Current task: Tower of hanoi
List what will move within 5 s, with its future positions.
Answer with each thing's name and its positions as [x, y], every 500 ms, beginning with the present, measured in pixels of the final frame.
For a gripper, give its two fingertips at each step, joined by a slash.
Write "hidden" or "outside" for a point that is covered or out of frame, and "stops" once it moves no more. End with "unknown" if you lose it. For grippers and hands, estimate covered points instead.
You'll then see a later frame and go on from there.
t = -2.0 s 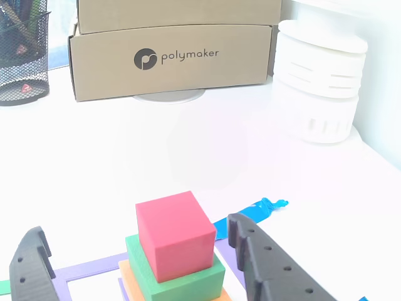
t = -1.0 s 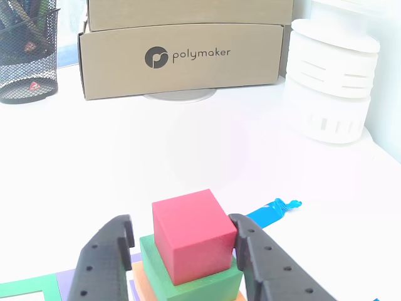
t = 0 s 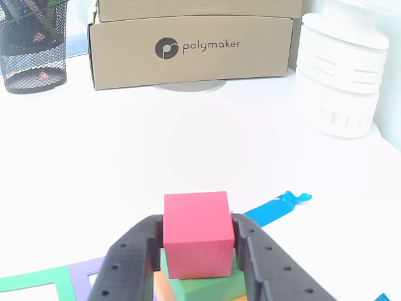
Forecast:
small red cube: [199, 235] [199, 235] [199, 235] [199, 235] [199, 235] [199, 235] [199, 235] [199, 235] [199, 235] [199, 235] [193, 242]
green block: [198, 270] [240, 238] [276, 209] [295, 187] [313, 160] [356, 157] [388, 161] [397, 122] [399, 116] hidden hidden
gray two-finger gripper: [161, 216]/[233, 215] [161, 216]/[233, 215] [161, 216]/[233, 215] [161, 216]/[233, 215] [161, 216]/[233, 215] [161, 216]/[233, 215] [161, 216]/[233, 215] [161, 216]/[233, 215] [161, 216]/[233, 215] [161, 216]/[233, 215] [87, 219]/[232, 215]

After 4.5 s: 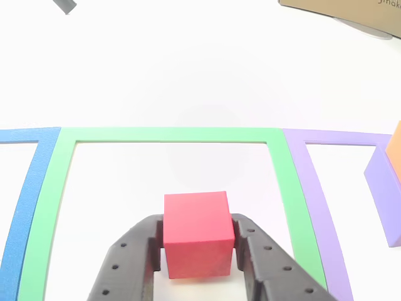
small red cube: [199, 235] [193, 242] [160, 290] [132, 229] [99, 194] [62, 196] [24, 277] hidden hidden hidden hidden
green block: hidden hidden [388, 190] [320, 143] [234, 113] [152, 111] [130, 182] [125, 254] [129, 236] [134, 226] [159, 240]
gray two-finger gripper: [161, 216]/[233, 215] [87, 219]/[232, 215] [132, 216]/[232, 215] [174, 217]/[232, 215] [184, 217]/[232, 215] [159, 217]/[232, 215] [74, 223]/[232, 215] [37, 228]/[232, 215] [30, 230]/[232, 215] [24, 231]/[232, 215] [38, 228]/[232, 215]

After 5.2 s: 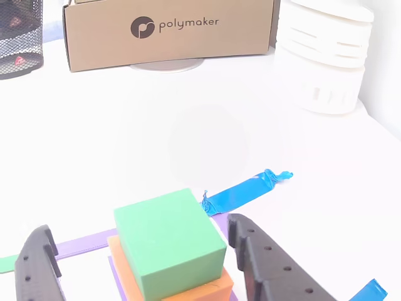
small red cube: hidden hidden hidden hidden hidden [153, 187] [207, 177] [252, 213] [306, 258] hidden hidden
green block: [170, 245] [170, 235] [186, 231] stops
gray two-finger gripper: [45, 226]/[232, 215] [83, 219]/[232, 215] [135, 216]/[233, 215] stops

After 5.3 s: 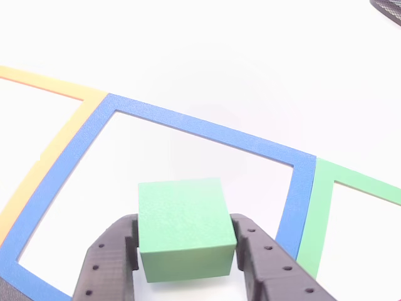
small red cube: hidden hidden hidden [321, 282] [269, 238] [212, 187] [187, 166] [168, 248] [137, 260] [144, 244] [160, 225]
green block: [186, 231] [185, 230] [176, 229] [135, 225] [123, 199] [109, 169] [61, 158] [11, 231] hidden hidden hidden
gray two-finger gripper: [135, 216]/[233, 215] [101, 219]/[233, 215] [90, 220]/[232, 215] [172, 218]/[232, 215] [190, 218]/[232, 215] [181, 217]/[232, 215] [118, 217]/[232, 215] [76, 220]/[232, 215] [70, 221]/[232, 215] [73, 220]/[232, 215] [77, 220]/[232, 215]

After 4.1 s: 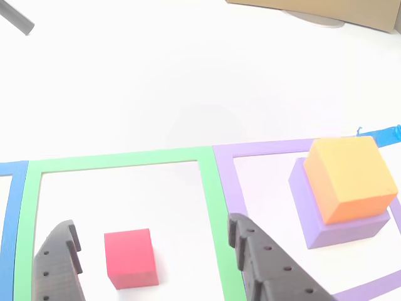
small red cube: [131, 259] [147, 240] [163, 221] [175, 236] [198, 236] stops
green block: hidden hidden hidden hidden hidden hidden [47, 248] [102, 215] [158, 183] [182, 227] [193, 272]
gray two-finger gripper: [70, 221]/[232, 215] [74, 220]/[232, 215] [78, 220]/[232, 215] [111, 216]/[232, 215] [162, 216]/[233, 215] stops

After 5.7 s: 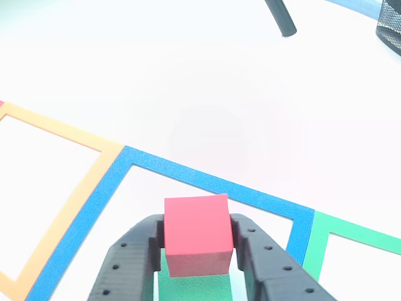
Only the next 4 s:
small red cube: [198, 236] [198, 236] [198, 236] [197, 234] [193, 250] [174, 266] [123, 241] [62, 232] [17, 237]
green block: [195, 278] [192, 271] [184, 264] [183, 263] [181, 274] [164, 281] [121, 255] [65, 242] [24, 244]
gray two-finger gripper: [162, 216]/[233, 215] [162, 216]/[233, 215] [162, 216]/[233, 215] [149, 216]/[233, 215] [123, 216]/[232, 215] [142, 217]/[232, 215] [187, 217]/[232, 215] [190, 218]/[232, 215] [154, 216]/[232, 215]

